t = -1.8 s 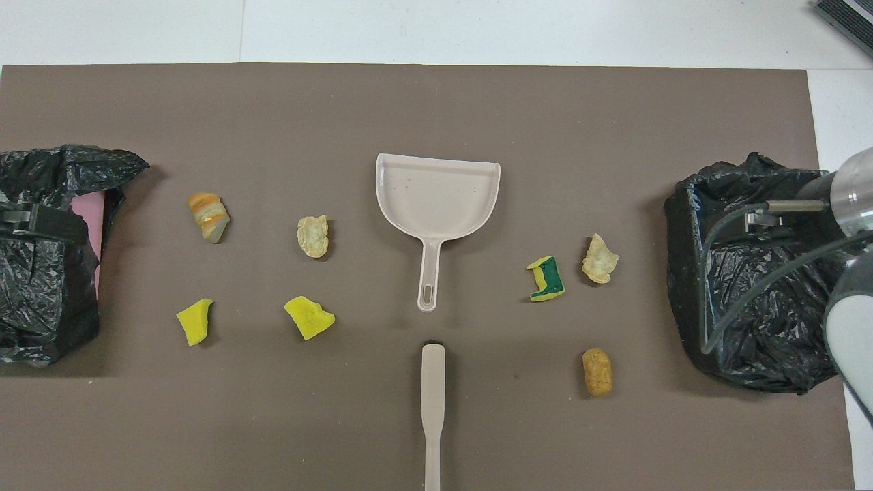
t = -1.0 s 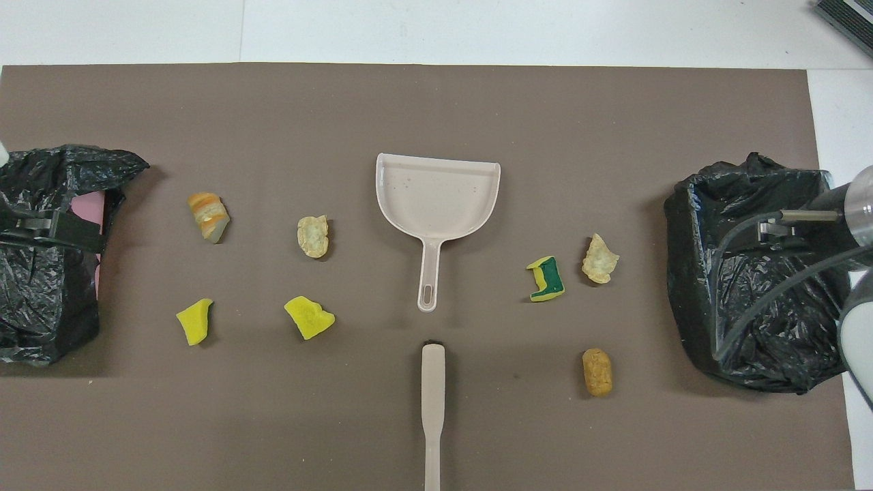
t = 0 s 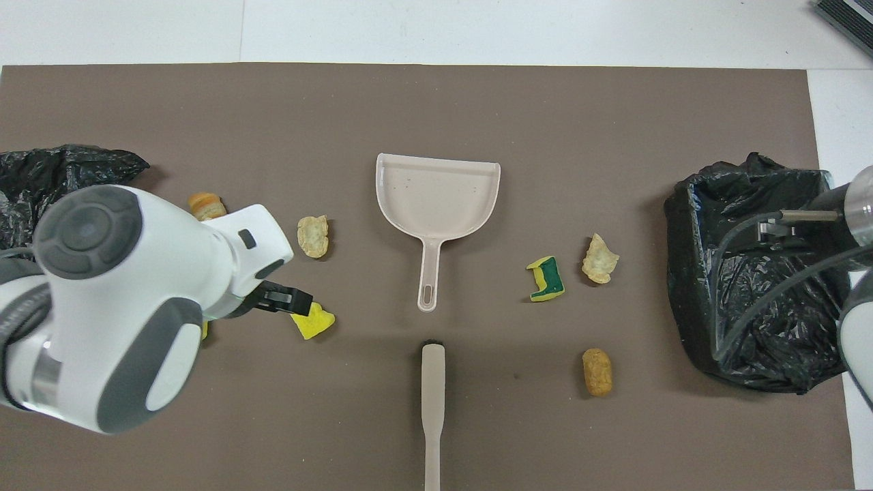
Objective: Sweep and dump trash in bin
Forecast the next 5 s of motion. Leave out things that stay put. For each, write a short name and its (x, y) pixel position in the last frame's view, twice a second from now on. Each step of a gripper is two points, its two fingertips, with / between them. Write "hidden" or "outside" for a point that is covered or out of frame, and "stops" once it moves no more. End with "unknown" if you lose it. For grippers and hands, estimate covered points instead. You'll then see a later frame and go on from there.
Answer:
beige hand brush: (432, 421) (432, 421) (432, 421) (432, 421) (430, 421) (391, 401) (302, 392) (227, 383) (203, 370) (243, 348) (260, 323)
yellow and green sponge piece: (195, 322) (195, 322) (195, 322) (195, 322) (195, 322) (195, 322) hidden hidden hidden (251, 296) (285, 280)
robot's left gripper: (305, 307)/(245, 295) (399, 367)/(345, 357) (451, 438)/(400, 427) (465, 462)/(414, 451) (444, 459)/(417, 454) (399, 429)/(385, 429) (317, 411)/(302, 416) (227, 386)/(212, 396) (196, 391)/(182, 401) (259, 364)/(246, 371) (302, 355)/(288, 359)
robot's right gripper: (804, 255)/(725, 249) (804, 255)/(725, 249) (804, 248)/(725, 243) (803, 240)/(724, 235) (783, 234)/(708, 230) (705, 238)/(637, 230) (589, 246)/(529, 237) (513, 244)/(460, 236) (449, 273)/(399, 268) (450, 268)/(412, 263) (443, 261)/(427, 260)

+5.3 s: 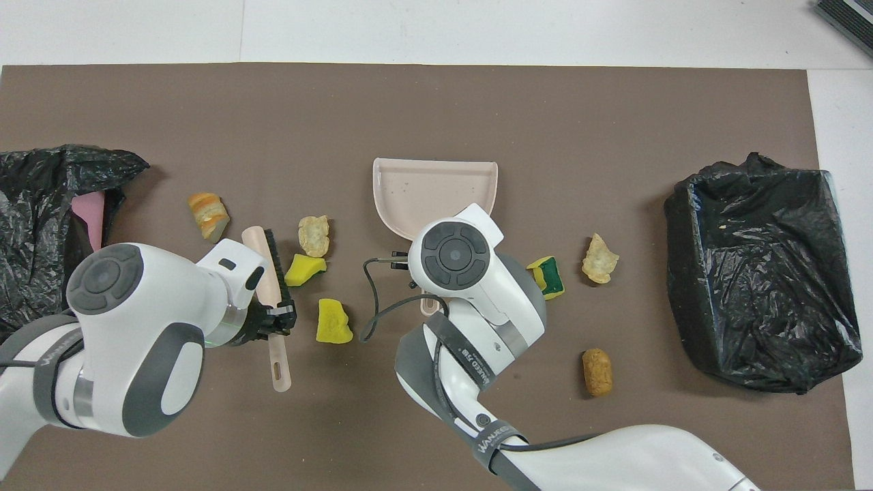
beige dustpan: (435, 214) (441, 205) (454, 202) (471, 255) (483, 285) (491, 301) (490, 307) stops
beige hand brush: (269, 306) (215, 269) (163, 257) (208, 255) (244, 270) (272, 284) (353, 305) (409, 327) (361, 337) (323, 362) (328, 386)
orange-striped bread piece: (209, 217) hidden (209, 217) (246, 222) (279, 235) (307, 247) (390, 274) (444, 296) stops
pale oval food scrap: (314, 236) (314, 236) (314, 236) (314, 236) (316, 237) (334, 243) (419, 279) (473, 304) stops
yellow and green sponge piece: (304, 270) (299, 277) (299, 277) (299, 277) (299, 278) (310, 284) (384, 311) (425, 335) (418, 336) stops
yellow and green sponge piece: (333, 322) (333, 322) (333, 322) (333, 322) (333, 322) (335, 324) (351, 340) hidden hidden (363, 337) (368, 336)
robot's left gripper: (285, 327)/(271, 332) (219, 289)/(205, 293) (165, 275)/(151, 277) (208, 279)/(194, 279) (248, 296)/(234, 295) (285, 312)/(271, 310) (361, 334)/(349, 330) (413, 352)/(400, 349) (372, 353)/(358, 356) (331, 397)/(317, 404) (374, 397)/(360, 403)
robot's right gripper: (440, 265)/(424, 264) (470, 257)/(453, 260) (518, 253)/(505, 266) (537, 265)/(532, 282) (544, 278)/(544, 295) (546, 290)/(547, 307) (548, 296)/(549, 313) (549, 297)/(550, 314) (549, 297)/(550, 314) (549, 300)/(550, 317) (550, 305)/(551, 322)

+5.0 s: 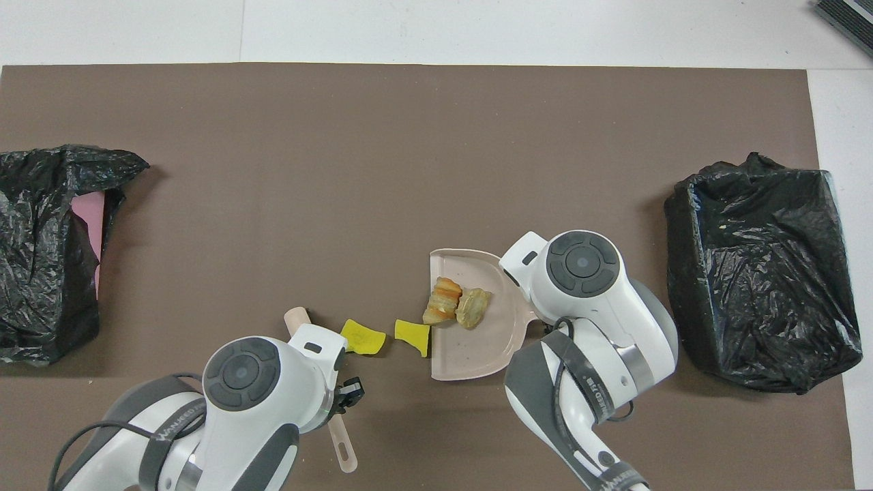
beige dustpan: (490, 314) (491, 319) (493, 318) (504, 306) (519, 288) (621, 262) (734, 264) (823, 277) (843, 282) (836, 277) (836, 267)
beige hand brush: (321, 387) (419, 372) (425, 360) (395, 343) (377, 333) (386, 388) (374, 399) stops
orange-striped bread piece: (442, 301) (456, 307) (471, 310) (482, 298) (496, 282) (594, 254) (701, 257) (790, 270) (814, 277) (797, 280) (755, 280)
pale oval food scrap: (473, 307) (487, 309) (502, 306) (514, 296) (529, 281) (631, 254) (738, 256) (831, 265) (856, 268) (837, 266) (726, 284)
yellow and green sponge piece: (412, 336) (454, 343) (478, 352) (483, 342) (496, 325) (596, 304) (706, 309) (799, 321) (829, 323) (813, 323) (805, 315)
yellow and green sponge piece: (363, 337) (438, 334) (461, 343) (463, 333) (476, 316) (575, 293) (688, 302) (779, 318) (807, 327) (776, 335) (767, 334)
robot's left gripper: (369, 398)/(355, 404) (456, 399)/(442, 402) (439, 382)/(425, 384) (412, 369)/(399, 371) (389, 355)/(375, 358) (399, 412)/(385, 414) (388, 426)/(372, 429) (394, 363)/(343, 377) (350, 271)/(299, 288) (247, 233)/(186, 242) (152, 232)/(81, 230)
robot's right gripper: (550, 305)/(550, 322) (551, 307)/(552, 324) (554, 306)/(555, 323) (560, 302)/(560, 319) (596, 278)/(595, 295) (693, 260)/(691, 280) (830, 264)/(830, 285) outside outside outside outside

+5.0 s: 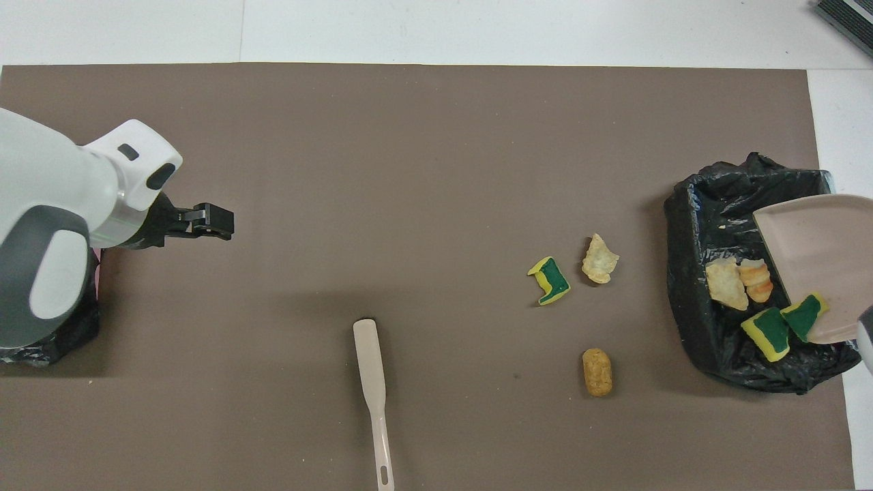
beige dustpan: (835, 267) (862, 262) (867, 246) (858, 228) (830, 216) (735, 187) (632, 173) (582, 176) (440, 191) (398, 209) (391, 209)
robot's left gripper: (157, 231)/(86, 230) (110, 238)/(33, 234) (113, 236)/(37, 231) (123, 235)/(47, 229) stops
robot's right gripper: outside outside outside outside outside (816, 221)/(802, 242) (675, 230)/(656, 241) (553, 237)/(533, 238) (463, 252)/(445, 253) (412, 261)/(395, 262) (400, 262)/(384, 262)

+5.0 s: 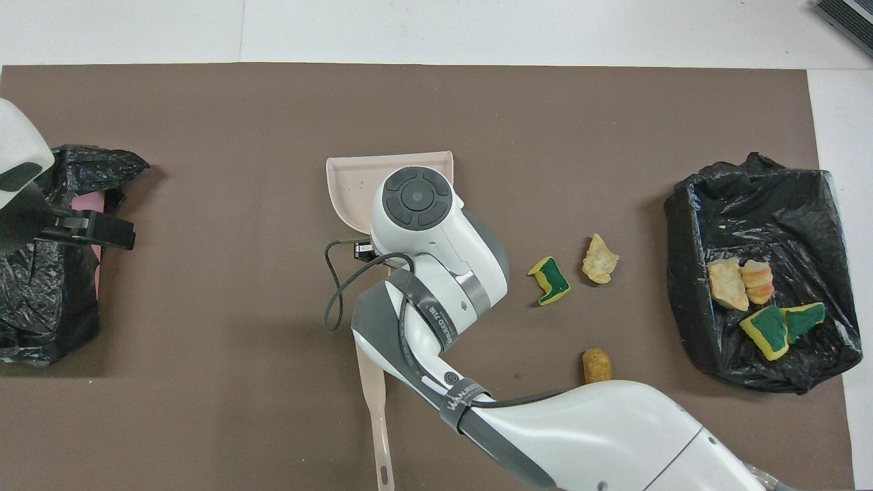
beige hand brush: (374, 400) (374, 400) (374, 400) (374, 400) (374, 400) (374, 400) (374, 400) (374, 400) (418, 405) (522, 414) (595, 416)
robot's left gripper: (126, 239)/(51, 233) (129, 239)/(54, 232) (157, 228)/(87, 222) (209, 212)/(145, 206) (313, 208)/(255, 205) (377, 231)/(323, 228) (408, 261)/(357, 259) (405, 275)/(373, 275) (393, 271)/(376, 271) (395, 269)/(370, 268) (382, 254)/(365, 254)
robot's right gripper: (401, 261)/(384, 262) (398, 261)/(381, 261) (399, 262)/(369, 261) (393, 323)/(358, 325) (402, 415)/(362, 422) (408, 448)/(371, 456) (395, 454)/(380, 457) (393, 456)/(378, 459) (427, 478)/(411, 478) outside/(509, 490) (609, 476)/(592, 469)

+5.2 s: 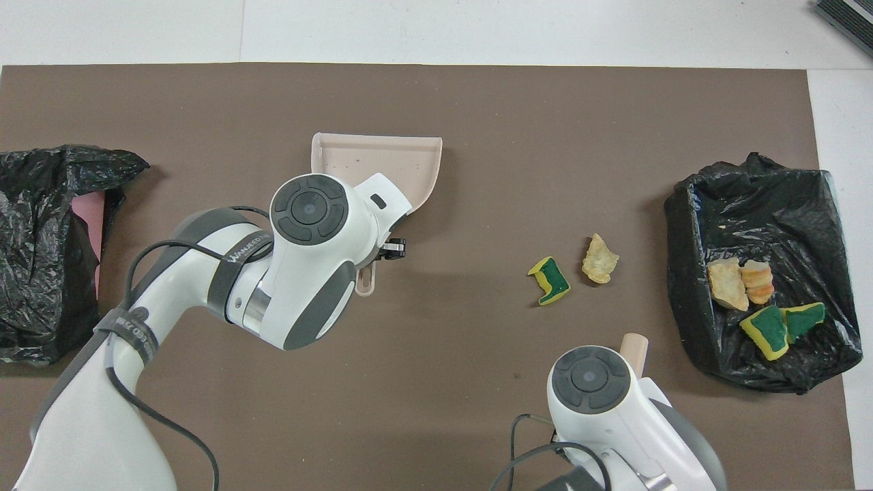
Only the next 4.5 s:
beige dustpan: (375, 192) (361, 194) (333, 206) (325, 240) (333, 256) (373, 275) (394, 283) (400, 284) stops
beige hand brush: (618, 416) (618, 420) (605, 414) (578, 370) (557, 322) (539, 319) (510, 310) (459, 339) (445, 350) (446, 344)
green sponge piece with yellow edges: (550, 280) (550, 280) (550, 280) (542, 276) (519, 267) (499, 267) (478, 264) (427, 288) (412, 297) (412, 289)
golden brown nugget: hidden hidden (588, 365) (560, 344) (546, 336) (547, 336) hidden (548, 337) stops
robot's left gripper: (367, 253)/(350, 252) (305, 265)/(287, 259) (265, 284)/(252, 272) (229, 285)/(222, 268) (265, 285)/(261, 268) (305, 301)/(302, 284) (322, 306)/(319, 290) (328, 308)/(324, 291) stops
robot's right gripper: (615, 478)/(599, 471) (614, 481)/(598, 475) (592, 447)/(576, 443) (579, 388)/(564, 385) (569, 374)/(554, 374) (555, 370)/(541, 374) (528, 354)/(515, 358) (478, 390)/(464, 395) (469, 403)/(455, 408) (470, 384)/(456, 388)

